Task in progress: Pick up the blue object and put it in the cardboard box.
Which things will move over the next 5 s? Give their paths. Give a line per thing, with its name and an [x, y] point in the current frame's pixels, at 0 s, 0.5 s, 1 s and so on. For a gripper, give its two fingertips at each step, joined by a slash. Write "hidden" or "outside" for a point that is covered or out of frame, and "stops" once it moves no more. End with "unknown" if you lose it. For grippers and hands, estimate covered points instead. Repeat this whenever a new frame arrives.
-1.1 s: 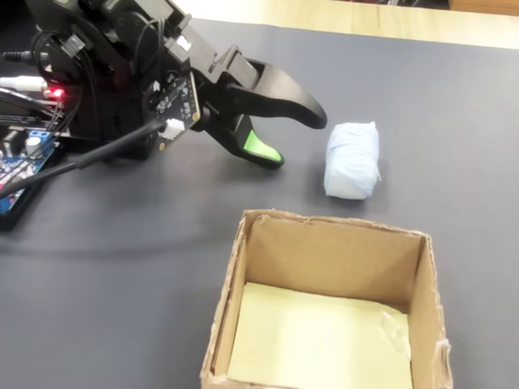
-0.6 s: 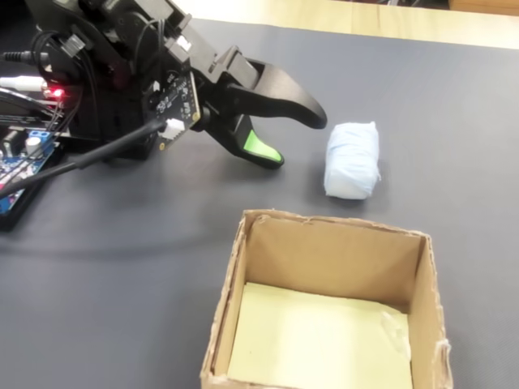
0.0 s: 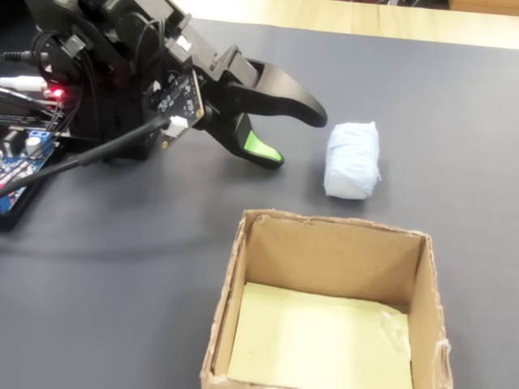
light blue yarn spool: [352, 160] [352, 160] [352, 160] [352, 160] [352, 160] [346, 160] [343, 153] [355, 137] [367, 122] [321, 331] [315, 324]
black robot gripper: [281, 163]/[324, 122] [275, 161]/[322, 126] [270, 159]/[321, 129] [272, 157]/[329, 132] [308, 155]/[370, 134] [314, 170]/[375, 156] [319, 165]/[371, 148] [328, 151]/[380, 125] [334, 140]/[387, 113] [333, 219]/[361, 190] [360, 156]/[403, 107]

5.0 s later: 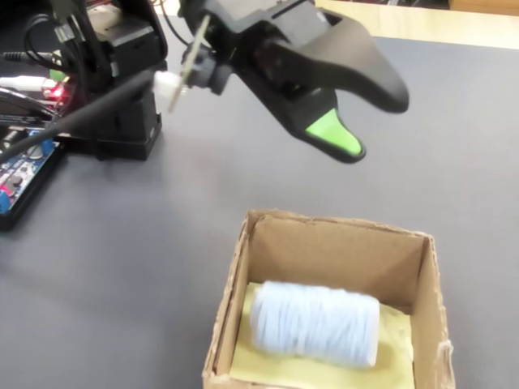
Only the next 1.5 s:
light blue yarn spool: [315, 324] [321, 308] stops
black robot gripper: [360, 156]/[403, 107] [327, 137]/[370, 88] [308, 148]/[351, 102] [288, 159]/[331, 117]

